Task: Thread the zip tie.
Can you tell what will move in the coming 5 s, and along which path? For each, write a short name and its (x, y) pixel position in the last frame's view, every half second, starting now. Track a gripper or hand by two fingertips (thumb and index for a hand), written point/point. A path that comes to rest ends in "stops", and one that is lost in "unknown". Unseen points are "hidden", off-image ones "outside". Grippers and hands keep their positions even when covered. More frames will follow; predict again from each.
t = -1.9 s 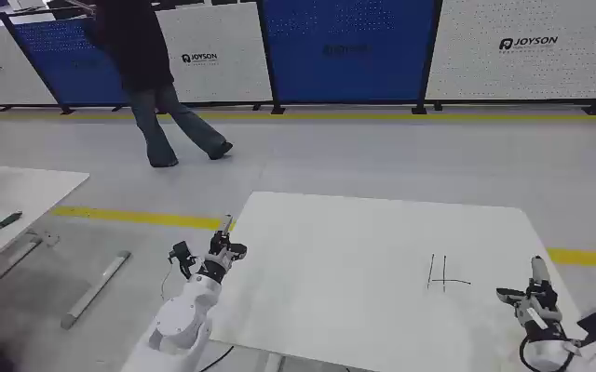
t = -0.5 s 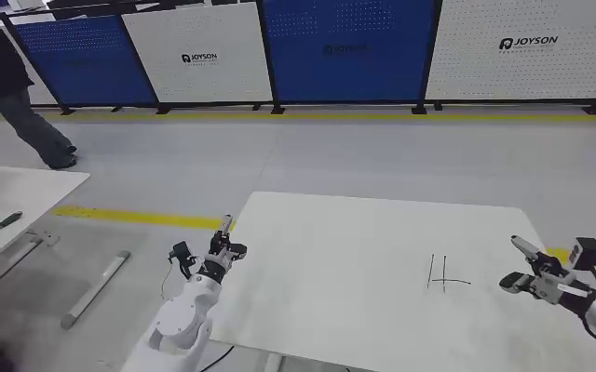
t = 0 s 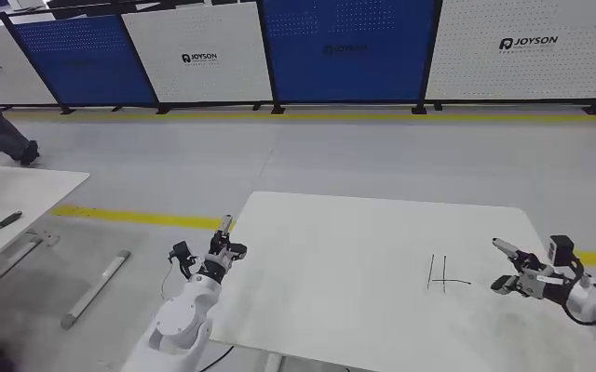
black zip tie: (452, 281) (452, 281) (452, 281) (452, 281) (452, 281) (452, 281) (452, 281) (452, 281) (456, 277) (459, 269) (451, 272)
robot's right gripper: (495, 239)/(493, 283) (484, 249)/(493, 287) (478, 248)/(490, 285) (467, 260)/(482, 294) (466, 261)/(481, 294) (456, 262)/(474, 294) (459, 270)/(470, 290) (459, 276)/(466, 288) (463, 282)/(463, 283) (469, 270)/(469, 271) (462, 274)/(462, 274)

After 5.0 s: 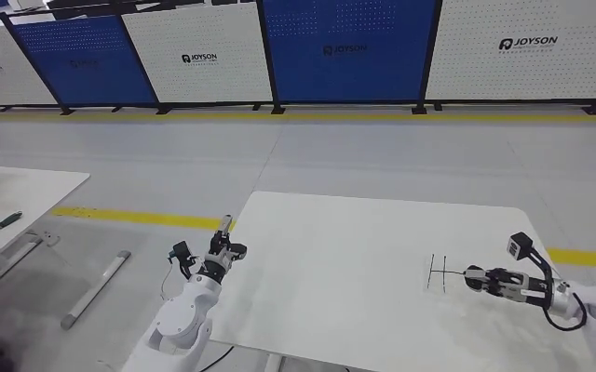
black zip tie: (451, 272) (421, 281) (408, 276) (394, 271) (383, 268) (374, 267) (365, 266) (353, 264) (353, 264) (354, 269) (351, 272)
robot's left gripper: (239, 244)/(228, 213) (239, 244)/(228, 213) (239, 244)/(228, 213) (239, 244)/(228, 213) (289, 251)/(284, 223) (300, 258)/(297, 229) (327, 277)/(326, 245) (343, 291)/(348, 258) (347, 287)/(350, 255) stops
robot's right gripper: (462, 274)/(462, 274) (436, 283)/(435, 283) (428, 282)/(428, 283) (399, 271)/(399, 272) (399, 271)/(399, 272) (393, 271)/(393, 271) (377, 270)/(377, 270) (364, 268)/(364, 269) (363, 268)/(363, 269) (364, 273)/(364, 273) (363, 274)/(363, 275)

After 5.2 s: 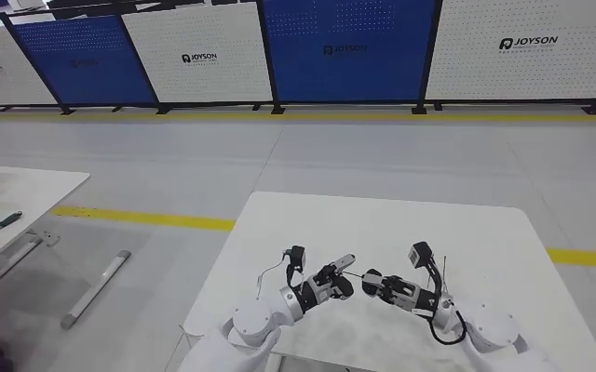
black zip tie: (350, 273) (350, 273) (351, 273) (351, 271) (351, 270) (350, 270) (348, 268) (346, 266) (338, 266) (333, 260) (328, 249)
robot's left gripper: (349, 282)/(353, 253) (349, 279)/(352, 253) (353, 268)/(354, 258) (355, 270)/(356, 266) (355, 267)/(356, 267) (353, 272)/(356, 262) (356, 269)/(356, 268) (352, 264)/(352, 264) (343, 262)/(343, 262) (336, 260)/(336, 259) (331, 245)/(331, 245)
robot's right gripper: (361, 277)/(361, 277) (362, 275)/(362, 276) (362, 275)/(362, 276) (362, 275)/(362, 276) (362, 275)/(362, 276) (362, 275)/(362, 276) (362, 275)/(362, 276) (372, 264)/(368, 279) (393, 261)/(383, 286) (397, 286)/(390, 305) (401, 291)/(393, 309)

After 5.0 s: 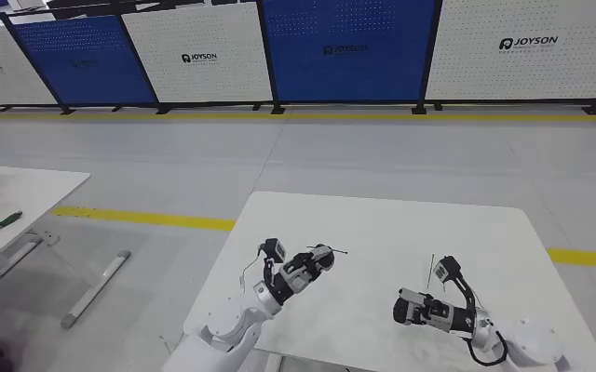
black zip tie: (328, 249) (322, 244) (315, 239) (309, 234) (316, 246) (322, 258) (328, 262) (321, 236) (319, 237) (330, 254) (327, 263)
robot's left gripper: (331, 245)/(331, 245) (317, 231)/(317, 230) (318, 226)/(317, 226) (311, 229)/(311, 229) (330, 248)/(330, 248) (334, 256)/(334, 256) (333, 261)/(333, 261) (321, 225)/(321, 224) (322, 228)/(321, 228) (339, 255)/(338, 255) (331, 259)/(331, 259)

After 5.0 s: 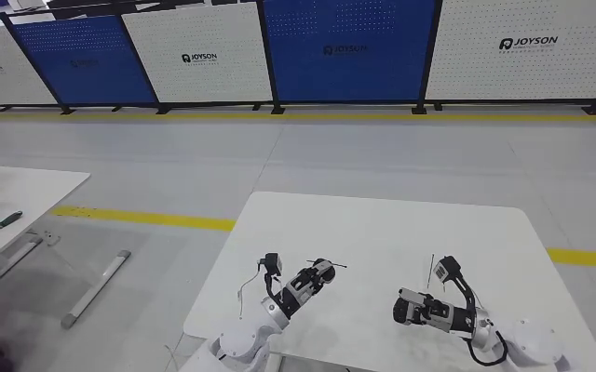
black zip tie: (327, 263) (333, 271) (336, 269) (340, 267) (346, 276) stops
robot's left gripper: (331, 259)/(331, 259) (342, 276)/(343, 275) (340, 262)/(340, 262) (343, 268)/(343, 268) (351, 273)/(351, 273) (351, 268)/(351, 268) stops
robot's right gripper: (401, 291)/(393, 309) (401, 291)/(393, 309) (401, 291)/(393, 309) (401, 291)/(393, 309) (401, 291)/(393, 309) (401, 291)/(393, 309) (424, 281)/(436, 294) (422, 281)/(444, 294) (425, 246)/(464, 263) (421, 241)/(459, 263) (414, 246)/(454, 268)

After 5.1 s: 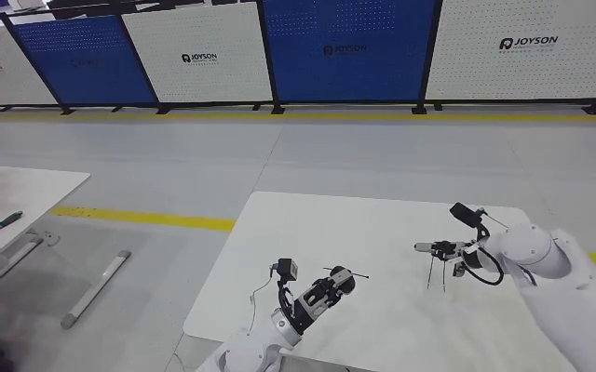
robot's right gripper: (414, 246)/(454, 268) (412, 250)/(455, 267) (420, 259)/(471, 271) (415, 262)/(466, 270) (431, 267)/(451, 272) (442, 271)/(445, 272) (433, 270)/(454, 275) (433, 271)/(453, 276) (432, 272)/(452, 277) (433, 272)/(451, 277) (441, 275)/(442, 275)

